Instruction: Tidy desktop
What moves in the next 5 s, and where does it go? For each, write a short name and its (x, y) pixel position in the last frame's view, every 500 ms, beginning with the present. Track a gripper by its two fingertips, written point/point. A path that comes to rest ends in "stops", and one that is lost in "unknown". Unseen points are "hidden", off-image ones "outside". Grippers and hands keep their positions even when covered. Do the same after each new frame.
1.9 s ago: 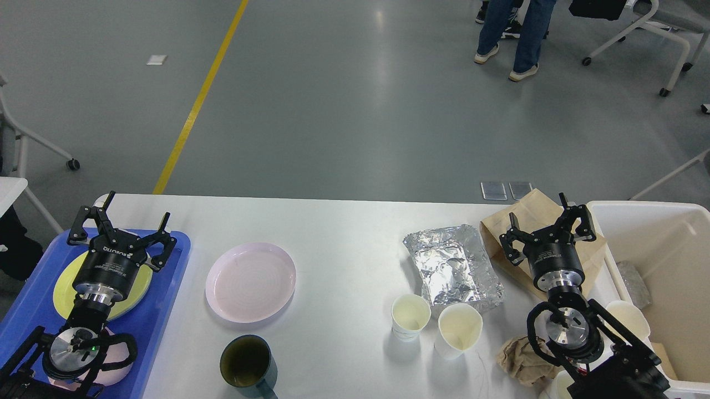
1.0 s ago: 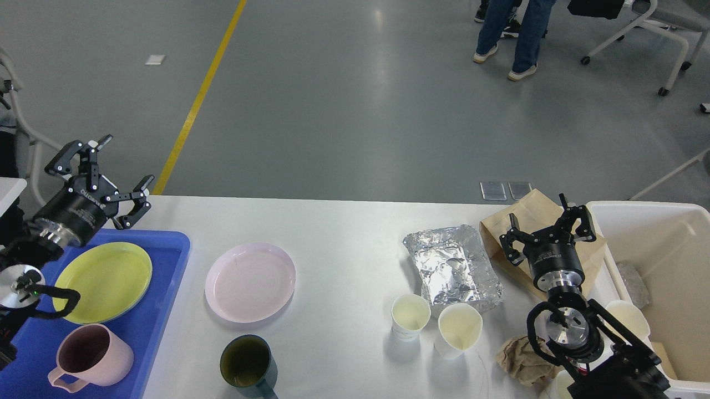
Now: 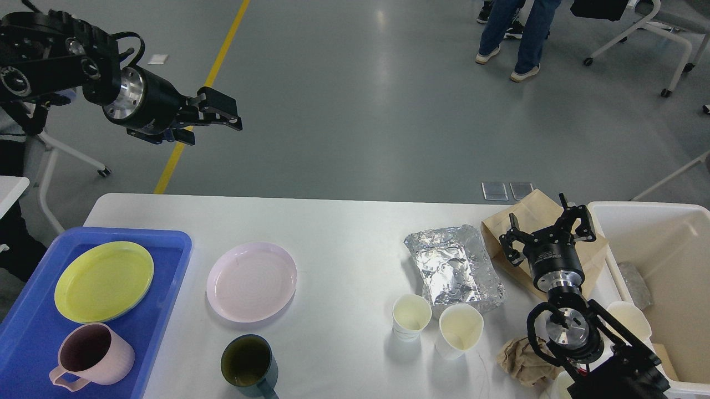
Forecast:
dark teal mug: (248, 367) (248, 367) (248, 367) (248, 367) (248, 367) (248, 367) (248, 367) (248, 367) (248, 367) (242, 357) (187, 289)
robot's left gripper: (244, 126)/(199, 137) (279, 201)/(224, 193) (237, 230)/(171, 241) (243, 238)/(175, 249) (217, 301)/(156, 304) (236, 351)/(184, 360) (240, 364)/(192, 372) (242, 371)/(217, 375) (225, 373)/(225, 373) (217, 358)/(217, 358) (155, 281)/(155, 281)

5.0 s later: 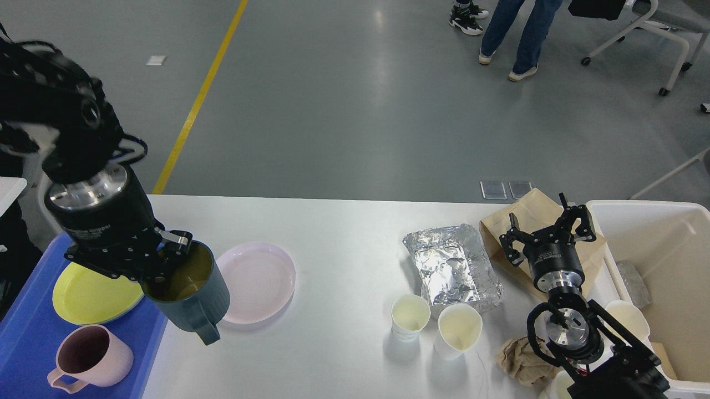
dark teal mug: (188, 289) (178, 232) (33, 223) (6, 289) (8, 349) (5, 368) (5, 359) (12, 363) (19, 364) stops
robot's left gripper: (155, 282)/(155, 282) (144, 228)/(144, 228) outside outside outside outside outside outside outside outside (164, 186)/(105, 197)

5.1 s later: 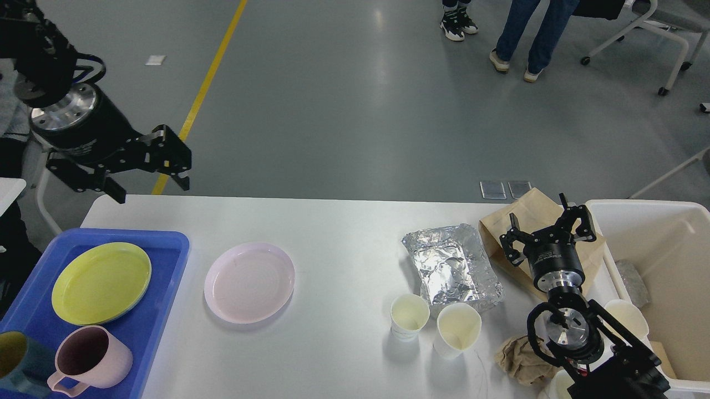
robot's left gripper: (193, 182)/(134, 192) (260, 185)/(197, 192) (225, 191)/(162, 200) (215, 169)/(144, 178) (214, 210)/(159, 226) (223, 245)/(184, 278) (226, 288)/(192, 321) (230, 294)/(202, 325) (231, 310)/(218, 327) (229, 315)/(222, 325) (225, 316)/(221, 323)

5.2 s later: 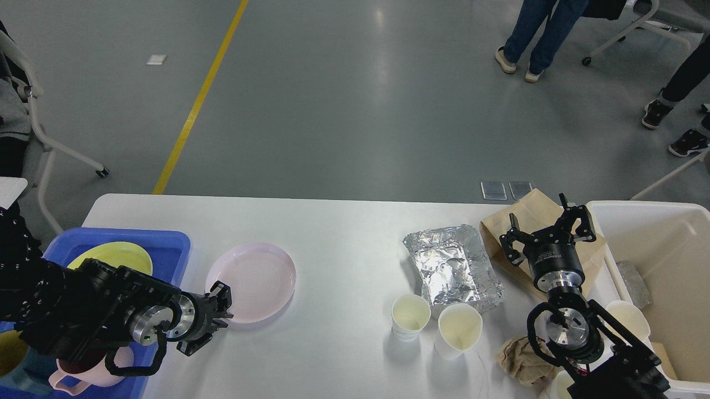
pink plate: (251, 283) (249, 272) (241, 245) (249, 200) (166, 201) (76, 243) (80, 258) (88, 273) stops
robot's left gripper: (225, 318)/(223, 322) (226, 319)/(226, 319) (203, 277)/(203, 277) (201, 229)/(201, 229) (91, 226)/(91, 226) (25, 276)/(25, 276) (27, 298)/(27, 298) (49, 291)/(26, 313) (55, 275)/(19, 312) (49, 182)/(19, 221) (90, 70)/(95, 120)

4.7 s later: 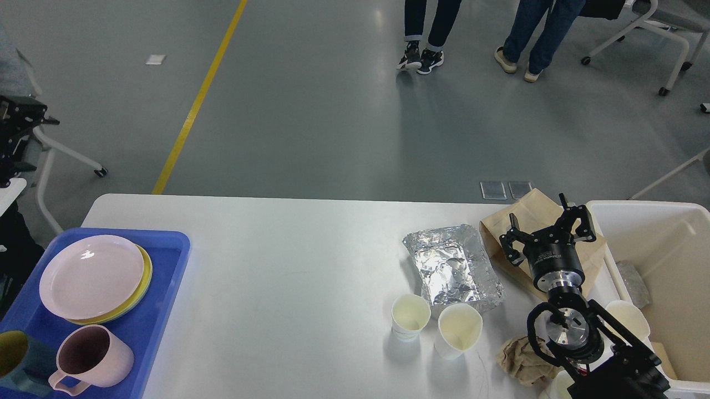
robot's left gripper: (50, 110)/(30, 154) (118, 67)/(144, 115) (112, 106)/(162, 134) (88, 130)/(143, 154) (98, 149)/(151, 169) (133, 174)/(183, 191) (123, 191)/(173, 206) stops
robot's right gripper: (557, 192)/(512, 210) (557, 192)/(512, 210) (557, 192)/(512, 210) (557, 192)/(512, 210) (557, 192)/(512, 210) (557, 192)/(512, 210) (557, 192)/(512, 210) (557, 192)/(512, 210) (557, 192)/(512, 210) (556, 191)/(512, 210) (588, 173)/(539, 188)

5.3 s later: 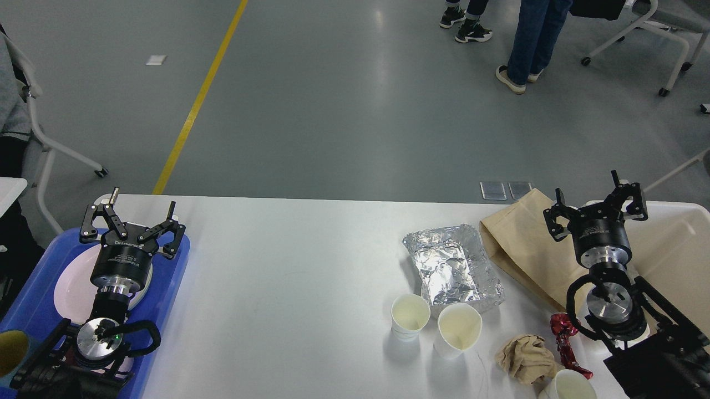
robot's right gripper: (611, 170)/(561, 187) (586, 182)/(540, 203) (541, 184)/(499, 207) (536, 166)/(498, 195) (482, 157)/(497, 194) (454, 190)/(502, 199) (510, 237)/(577, 227) (525, 267)/(591, 266) (464, 314)/(517, 318) (456, 326)/(504, 332) (475, 338)/(475, 338)

